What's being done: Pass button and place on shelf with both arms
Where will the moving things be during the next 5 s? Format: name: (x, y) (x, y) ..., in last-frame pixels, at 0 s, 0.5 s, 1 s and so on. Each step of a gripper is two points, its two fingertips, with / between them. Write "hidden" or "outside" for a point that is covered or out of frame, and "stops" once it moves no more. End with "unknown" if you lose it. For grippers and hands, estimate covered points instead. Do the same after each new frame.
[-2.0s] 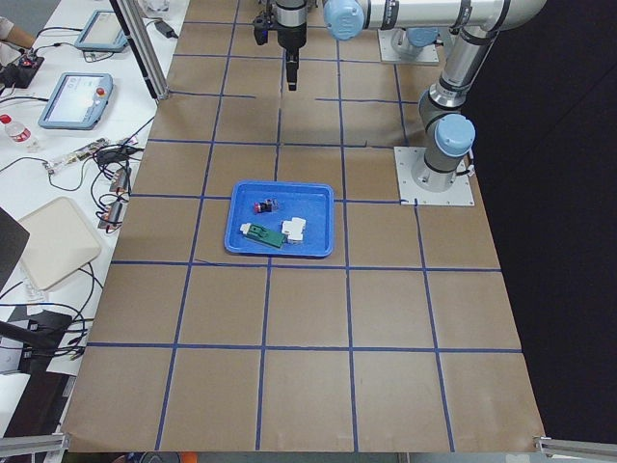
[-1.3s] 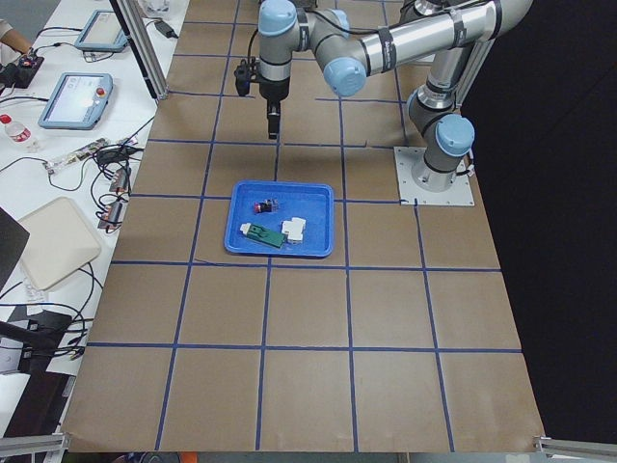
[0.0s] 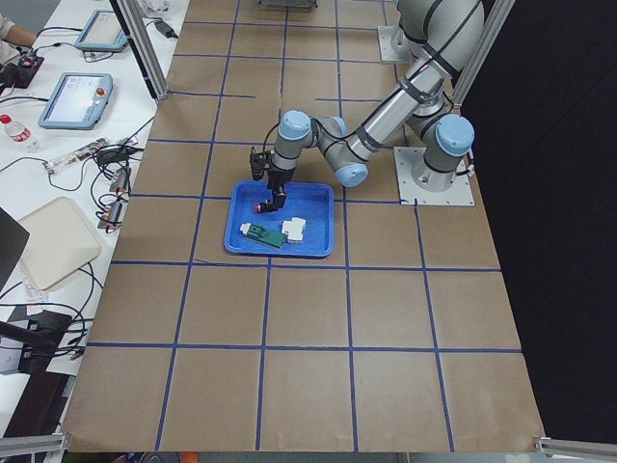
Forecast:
red and black push button: (264, 206) (264, 206) (264, 206) (262, 201) (254, 172) (245, 144) (247, 109) (254, 71) (259, 40) hidden hidden
robot's left gripper: (274, 212)/(270, 192) (275, 214)/(271, 195) (275, 214)/(272, 199) (273, 211)/(271, 203) (261, 192)/(261, 185) (251, 154)/(251, 147) (248, 118)/(253, 112) (254, 85)/(262, 82) (266, 47)/(275, 46) (282, 27)/(290, 27) (280, 8)/(289, 9)

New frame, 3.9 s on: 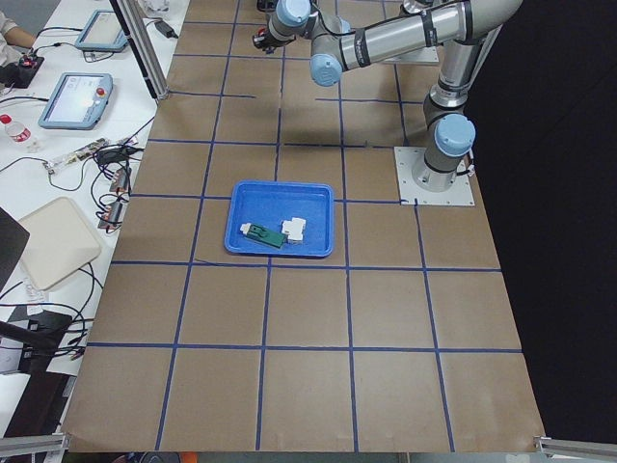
robot's left gripper: (263, 53)/(272, 52) (280, 29)/(288, 29) (281, 10)/(290, 12) (280, 1)/(289, 2) stops

